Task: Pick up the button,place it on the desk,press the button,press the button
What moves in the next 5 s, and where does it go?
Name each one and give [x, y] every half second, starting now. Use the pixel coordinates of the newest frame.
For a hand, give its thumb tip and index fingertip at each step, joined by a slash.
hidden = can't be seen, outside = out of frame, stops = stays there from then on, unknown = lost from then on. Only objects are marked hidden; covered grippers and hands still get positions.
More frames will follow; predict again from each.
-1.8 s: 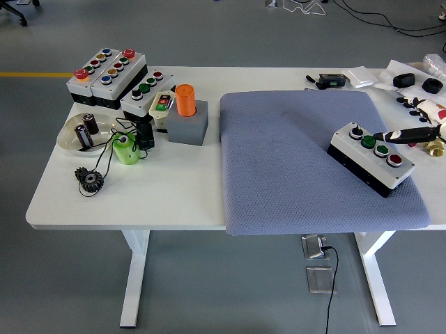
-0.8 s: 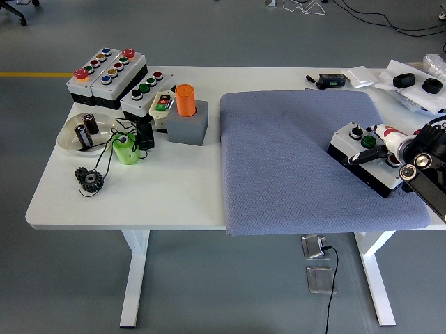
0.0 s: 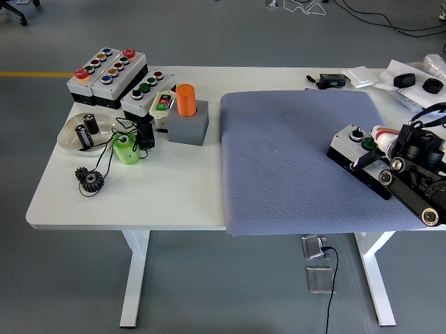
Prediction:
white and black four-button control box: [371, 161] [375, 149] [353, 137] [327, 151] [314, 160] [321, 161] [326, 162] [330, 164] [331, 169] [332, 173] [334, 174]
white and black robot hand: [350, 168]/[370, 131] [353, 159]/[375, 122] [334, 150]/[351, 108] [314, 168]/[313, 128] [303, 180]/[293, 140] [308, 181]/[298, 141] [314, 181]/[304, 141] [320, 184]/[306, 142] [320, 190]/[305, 147] [320, 192]/[306, 151] [318, 194]/[307, 152]

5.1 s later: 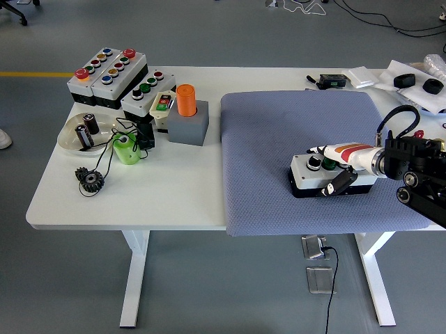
white and black robot hand: [317, 194]/[307, 152] [318, 193]/[309, 149] [318, 188]/[311, 143] [325, 164]/[320, 114] [339, 138]/[340, 86] [348, 137]/[349, 108] [354, 141]/[355, 122] [355, 145]/[357, 128] [356, 147]/[358, 133] [356, 147]/[358, 134] [355, 143]/[357, 133]

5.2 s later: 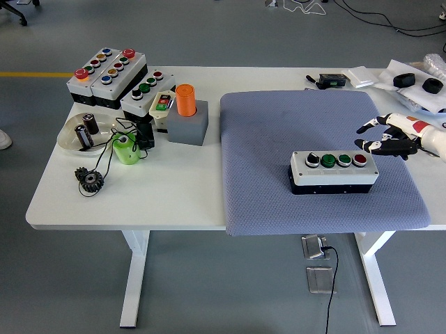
white and black robot hand: [355, 142]/[358, 132] [352, 149]/[354, 139] [355, 152]/[358, 144] [356, 148]/[359, 141] [357, 145]/[359, 138] [357, 144]/[359, 138] [356, 143]/[358, 137] [356, 155]/[359, 150] [353, 160]/[357, 157] [354, 164]/[358, 159] [353, 165]/[357, 160]

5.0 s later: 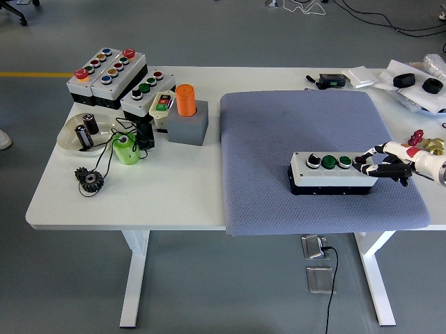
white and black robot hand: [353, 165]/[357, 160] [349, 155]/[352, 150] [345, 156]/[346, 151] [342, 167]/[344, 162] [340, 162]/[344, 155] [357, 125]/[359, 116] [384, 95]/[389, 79] [394, 91]/[403, 70] [407, 80]/[417, 62] [418, 72]/[426, 59] [420, 71]/[429, 59]

